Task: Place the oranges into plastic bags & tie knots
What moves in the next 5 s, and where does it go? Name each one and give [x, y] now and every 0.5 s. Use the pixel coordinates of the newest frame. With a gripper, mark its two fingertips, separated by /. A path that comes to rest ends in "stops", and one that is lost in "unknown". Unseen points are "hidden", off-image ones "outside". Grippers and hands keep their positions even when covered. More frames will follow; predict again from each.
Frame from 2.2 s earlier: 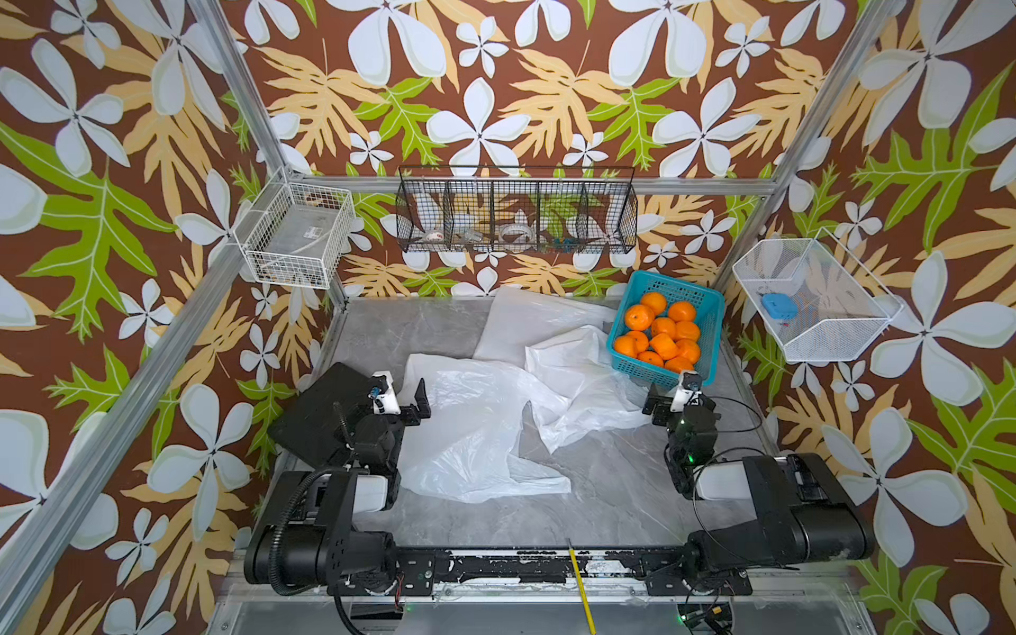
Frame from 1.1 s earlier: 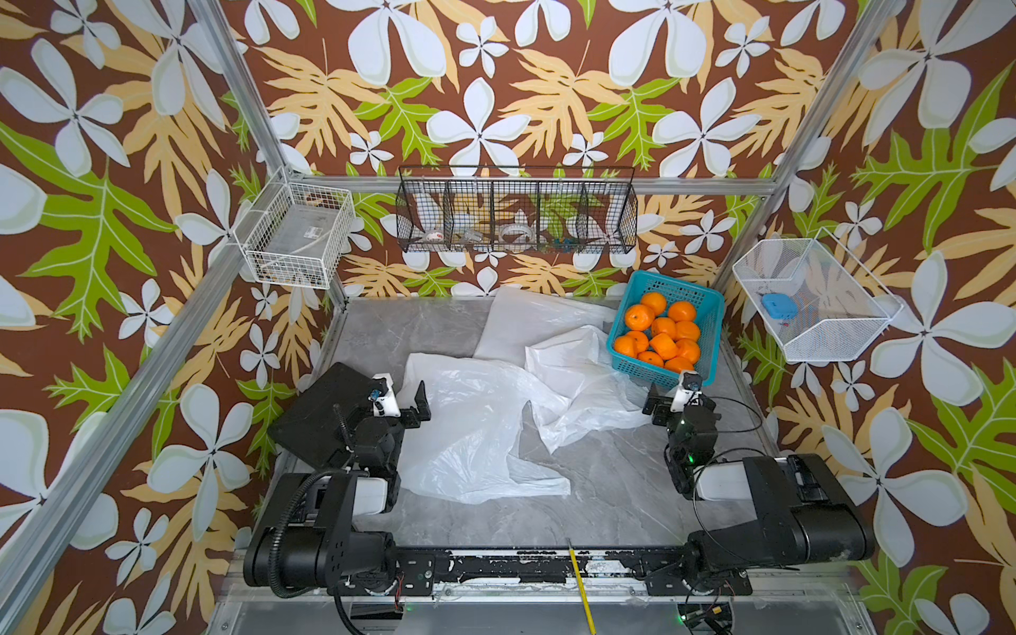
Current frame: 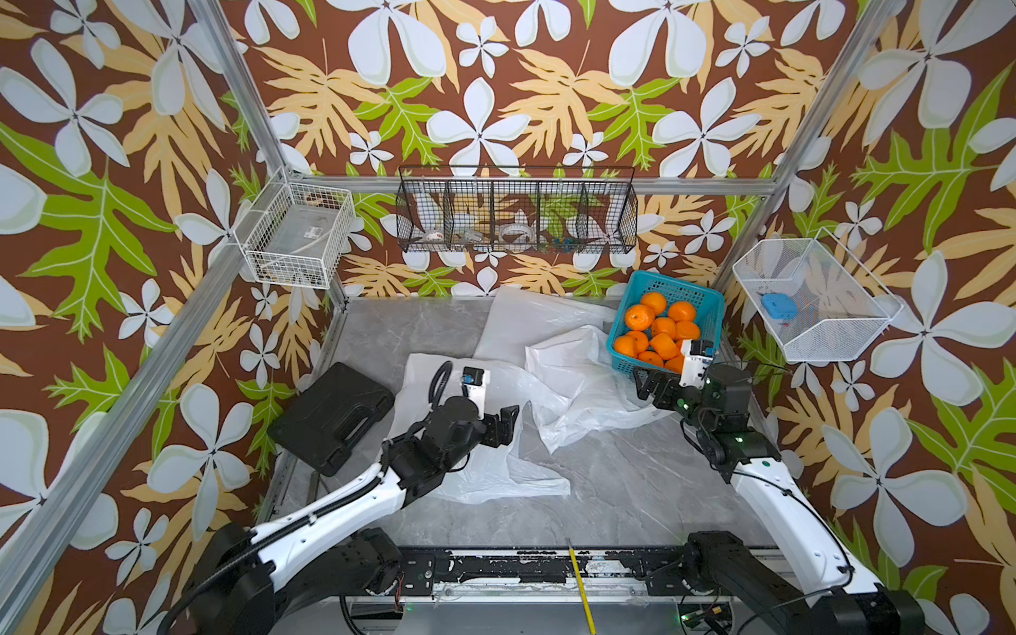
printed white plastic bag: [472, 429] [468, 426] [465, 424] [464, 421] [469, 411] [480, 406] [482, 411] [479, 418] stops
plain white plastic bag: [587, 386] [587, 386] [587, 386] [587, 386] [589, 388] [596, 398] [598, 427] [595, 460] stops
teal plastic basket: [665, 330] [665, 330] [665, 330] [665, 330] [666, 330] [665, 334] [664, 352] [664, 376] stops
orange: [638, 317] [638, 317] [638, 317] [638, 317] [638, 317] [635, 322] [630, 341] [625, 365] [625, 365] [625, 364] [575, 379]
orange: [664, 346] [664, 346] [664, 346] [664, 346] hidden [660, 352] [661, 370] [662, 398] stops
orange: [664, 329] [664, 329] [664, 329] [664, 329] hidden [659, 333] [657, 350] [654, 375] hidden hidden hidden
orange: [637, 341] [637, 341] [637, 341] [637, 341] [637, 341] [635, 347] [631, 368] [627, 394] stops
robot's left gripper: [485, 402]/[517, 409] [496, 421]/[527, 432] [484, 421]/[506, 431] [486, 411]/[487, 411] [473, 379]/[474, 379] [485, 364]/[486, 364] stops
robot's right gripper: [634, 369]/[668, 375] [629, 368]/[662, 375] [627, 371]/[660, 377] [622, 367]/[653, 373] [616, 351]/[648, 357] [617, 356]/[649, 362] [625, 401]/[658, 408] [631, 375]/[669, 380] [615, 367]/[648, 371] [614, 367]/[636, 370] [600, 362]/[620, 361]

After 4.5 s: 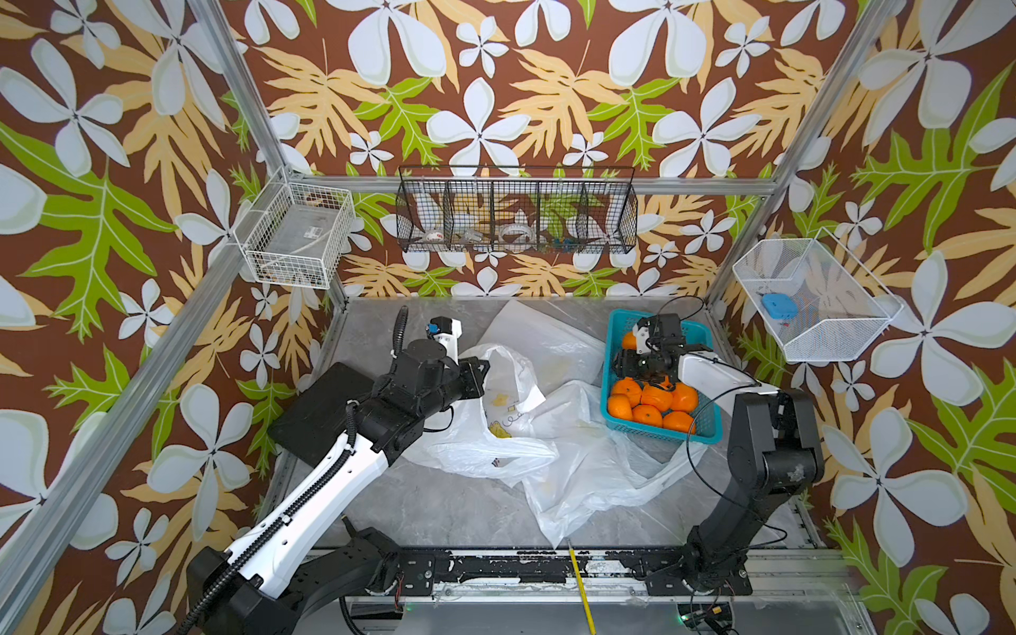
printed white plastic bag: [478, 419] [477, 420] [475, 422] [473, 428] [471, 436] stops
orange: [625, 364] [575, 379] [525, 394] hidden hidden hidden hidden hidden hidden hidden hidden
orange: [656, 397] [656, 396] [656, 396] [656, 395] [656, 395] hidden [656, 395] [656, 394] [633, 375] [537, 387] hidden
robot's left gripper: [487, 365]/[489, 365] [488, 366]/[489, 365] [486, 368]/[487, 367] [490, 371]/[491, 371] [485, 374]/[486, 374] [480, 379]/[481, 379] stops
robot's right gripper: [614, 367]/[636, 370] [600, 362]/[620, 361] [495, 399]/[513, 385] [503, 403]/[523, 393] [483, 406]/[509, 391] [557, 377]/[591, 364] [632, 388]/[671, 391] [639, 400]/[671, 402] [644, 377]/[668, 378] [521, 398]/[538, 390] [474, 413]/[498, 402]

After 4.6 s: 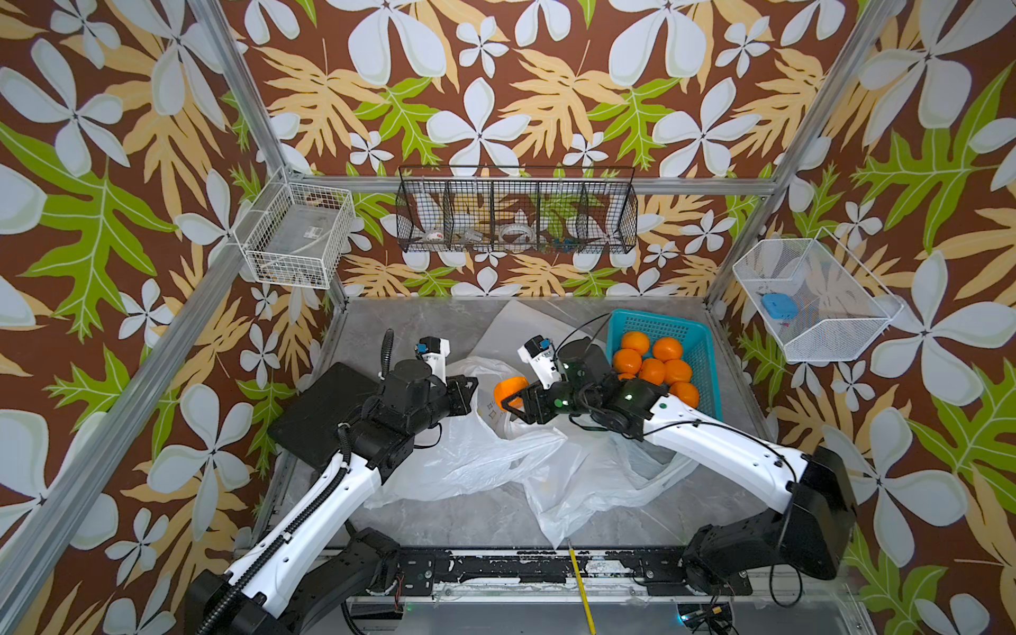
orange: [652, 373] [653, 372] [654, 371] [653, 368] [648, 360] [645, 354] hidden hidden hidden hidden hidden
robot's right gripper: [504, 403]/[520, 394] [484, 404]/[507, 392] [597, 371]/[632, 369] [639, 372]/[670, 377] [642, 372]/[661, 376] [607, 363]/[625, 363] [495, 404]/[510, 397] [465, 414]/[488, 403] [553, 383]/[586, 373] [619, 387]/[655, 388] [611, 390]/[637, 392]

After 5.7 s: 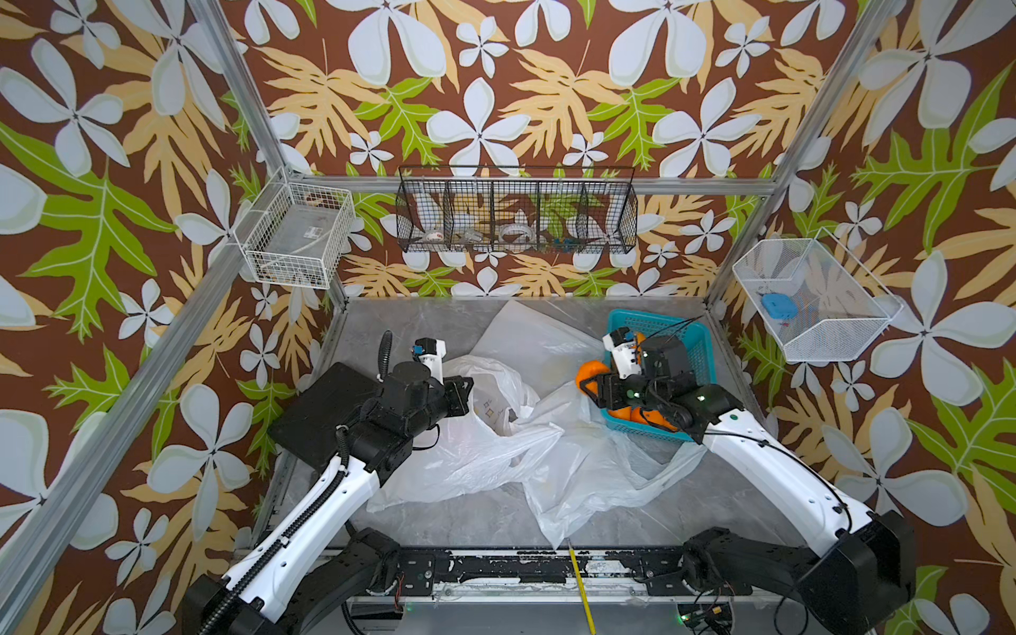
printed white plastic bag: [465, 440] [464, 442] [464, 444] [465, 443] [465, 443] [465, 441] [473, 429] [481, 416] stops
orange: [595, 378] [510, 407] [478, 416] [473, 415] [472, 405] [472, 405] hidden hidden hidden hidden hidden
robot's left gripper: [471, 382]/[473, 381] [470, 384]/[472, 384] [470, 387]/[471, 387] [471, 387]/[472, 387] [471, 388]/[472, 388] [471, 388]/[472, 388] [468, 358]/[485, 358] [523, 393]/[552, 425] [576, 437]/[604, 483] [575, 443]/[595, 484] [566, 437]/[566, 438]
robot's right gripper: [581, 385]/[600, 380] [494, 414]/[511, 404] [470, 420]/[494, 406] [531, 405]/[556, 394] [513, 422]/[534, 414] [518, 405]/[519, 405] [530, 351]/[531, 351] [547, 346]/[548, 346] stops

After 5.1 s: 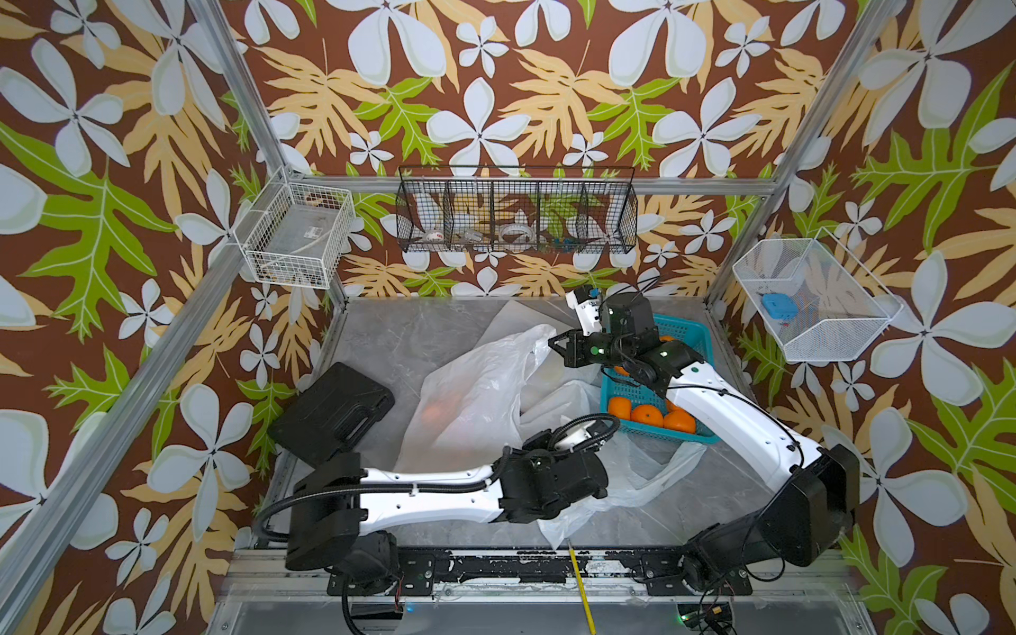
printed white plastic bag: [473, 413] [472, 391] [484, 384] [503, 389] [505, 396] [501, 401] [498, 403] [499, 403] [501, 401] stops
robot's left gripper: [558, 430]/[560, 432] [453, 371]/[456, 372] [418, 314]/[421, 315] [455, 304]/[457, 305] [488, 335]/[489, 336] [501, 360]/[501, 362] [502, 360]/[502, 362] [494, 353]/[502, 378] [485, 359]/[502, 390] [488, 360]/[490, 362] [487, 362]/[488, 364]
robot's right gripper: [548, 342]/[549, 342] [529, 289]/[530, 289] [586, 253]/[586, 253] [590, 300]/[590, 300] [596, 311]/[621, 295] [529, 352]/[534, 309] [500, 359]/[499, 336] [500, 349]/[500, 346] [495, 325]/[496, 324] [511, 318]/[519, 296] [566, 329]/[580, 306]

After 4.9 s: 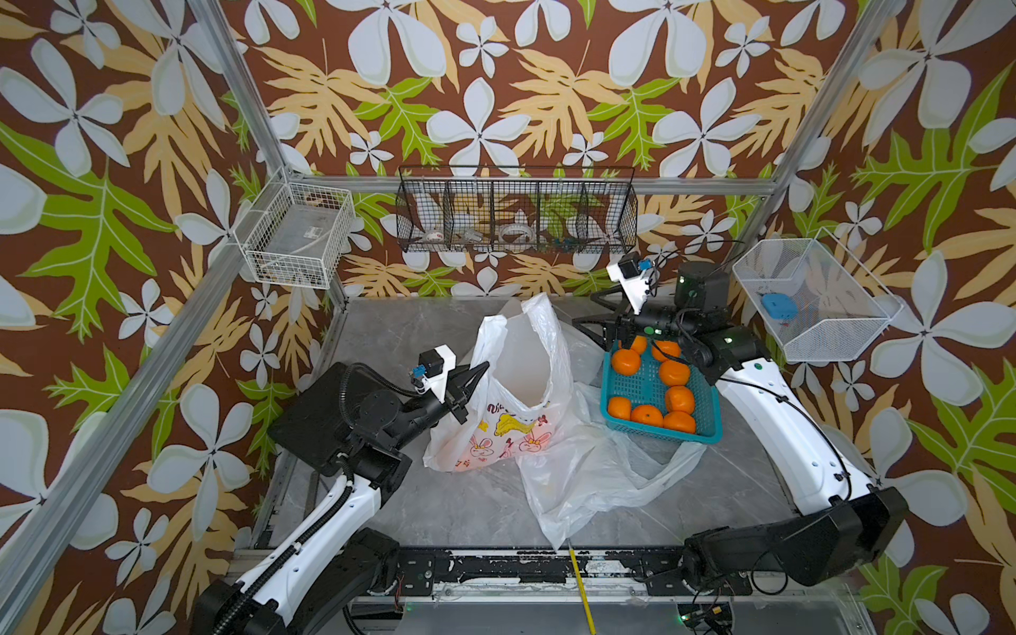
robot's left gripper: [486, 362]/[488, 364] [486, 362]/[487, 363] [482, 359]/[483, 360] [437, 339]/[438, 340] [440, 344]/[441, 345] [443, 349]/[444, 350] [444, 350]/[446, 351] [447, 350]/[448, 350] [450, 346]/[451, 346] [483, 351]/[484, 352] [508, 375]/[509, 376]
robot's right gripper: [571, 323]/[588, 298] [536, 334]/[543, 314] [513, 321]/[515, 311] [553, 283]/[554, 280] [580, 289]/[581, 287] [611, 334]/[637, 301] [589, 353]/[604, 319] [569, 335]/[577, 302] [554, 326]/[557, 313] [538, 357]/[538, 356] [520, 389]/[521, 380]

